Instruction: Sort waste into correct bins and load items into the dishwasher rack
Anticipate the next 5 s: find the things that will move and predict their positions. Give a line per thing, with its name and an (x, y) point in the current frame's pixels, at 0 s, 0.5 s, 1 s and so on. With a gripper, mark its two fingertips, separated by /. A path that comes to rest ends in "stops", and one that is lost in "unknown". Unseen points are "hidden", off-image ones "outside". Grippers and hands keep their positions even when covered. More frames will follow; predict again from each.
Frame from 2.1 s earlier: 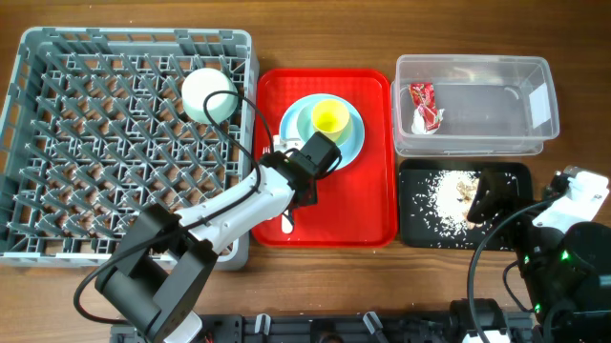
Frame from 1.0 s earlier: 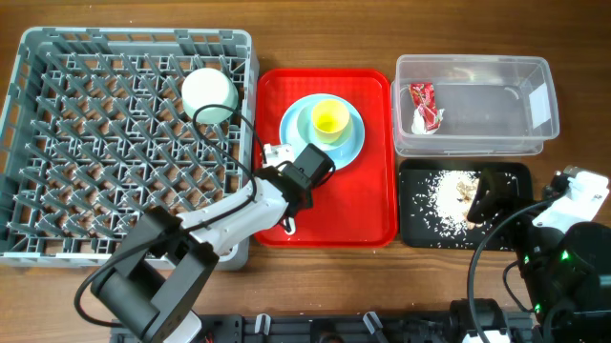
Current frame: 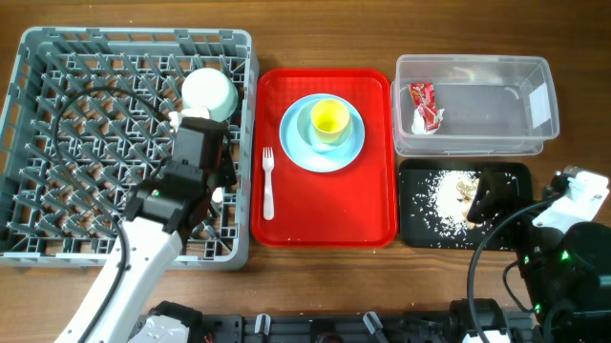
white plastic spoon: (218, 161) (228, 171) (232, 174) (236, 177) stops
robot's left gripper: (209, 155)/(210, 155) (218, 162)/(221, 162) (218, 164)/(224, 164) (217, 162)/(224, 162) (241, 191)/(242, 191) (274, 220)/(275, 220) (269, 195)/(279, 193) (260, 183)/(268, 181) (263, 178)/(270, 177) (263, 178)/(270, 177) (266, 183)/(273, 183)

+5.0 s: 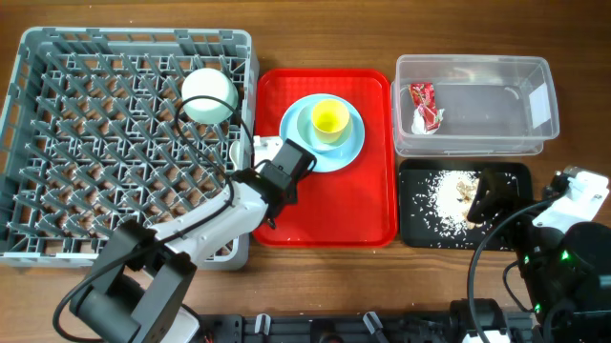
robot's left gripper: (266, 183)/(273, 183) (271, 180)/(277, 180) (273, 181)/(279, 182) (283, 188)/(283, 188) (267, 182)/(270, 183) (266, 182)/(269, 182) (276, 181)/(280, 181) (283, 177)/(292, 178) (285, 177)/(290, 177) (256, 147)/(257, 147) (225, 151)/(226, 151)

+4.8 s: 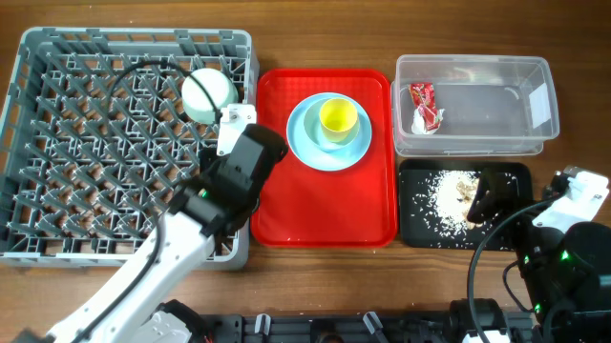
yellow cup: (338, 118) (338, 118) (338, 118) (338, 118) (338, 118) (338, 118) (338, 118) (338, 118) (338, 118) (334, 120) (287, 115)
robot's left gripper: (229, 143)/(229, 143) (219, 156)/(222, 156) (225, 148)/(236, 148) (270, 123)/(278, 123) (342, 98)/(349, 99) (353, 103)/(361, 105) (357, 117)/(362, 118) (356, 122)/(358, 122) (352, 124)/(355, 125) (350, 125)/(350, 125) (306, 83)/(306, 83)

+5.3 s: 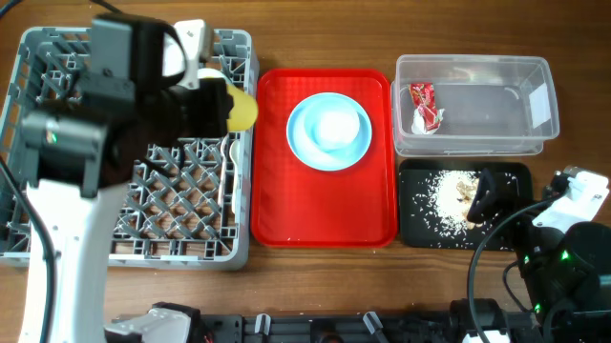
yellow cup: (230, 108) (203, 129) (199, 132) (207, 135) (205, 133) (196, 139) (192, 145) (192, 149) (193, 153) stops
robot's left gripper: (231, 102)/(232, 102) (191, 122)/(191, 122) (181, 121)/(181, 121) (187, 126)/(187, 126) (191, 132)/(191, 132) (177, 154)/(175, 136) (170, 160)/(167, 133) (142, 139)/(166, 125) (212, 109)/(239, 106) (214, 142)/(214, 142) (194, 121)/(194, 121)

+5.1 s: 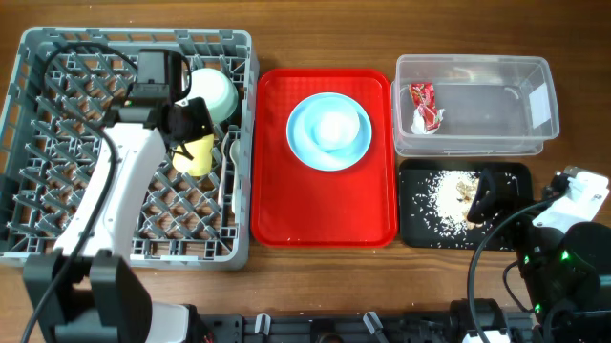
light blue bowl: (331, 124) (331, 124) (331, 124) (331, 124) (331, 124) (331, 124) (329, 125) (327, 126) (235, 201) (236, 212) (223, 200)
robot's left gripper: (194, 126)/(194, 126) (193, 141)/(194, 141) (186, 135)/(191, 133) (287, 109)/(308, 111) (343, 127)/(352, 130) (350, 131)/(358, 134) (352, 137)/(357, 138) (346, 138)/(346, 138) (253, 199)/(253, 199) (253, 197)/(253, 197) (214, 186)/(214, 185)

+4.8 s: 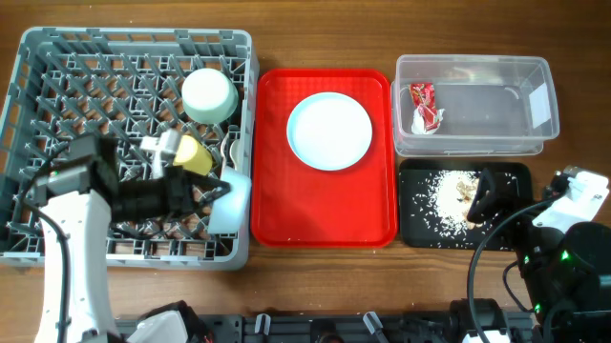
light blue bowl: (229, 202) (214, 196) (213, 195) (213, 196) (211, 197) (206, 197) (203, 197) stops
robot's left gripper: (228, 187)/(228, 187) (203, 181)/(203, 181) (179, 193)/(179, 193) (175, 188)/(176, 187) (227, 186)/(229, 185) (205, 197)/(214, 194) (170, 181)/(179, 176) (233, 141)/(233, 141) (221, 131)/(238, 129) (219, 136)/(224, 137) (222, 150)/(233, 150)

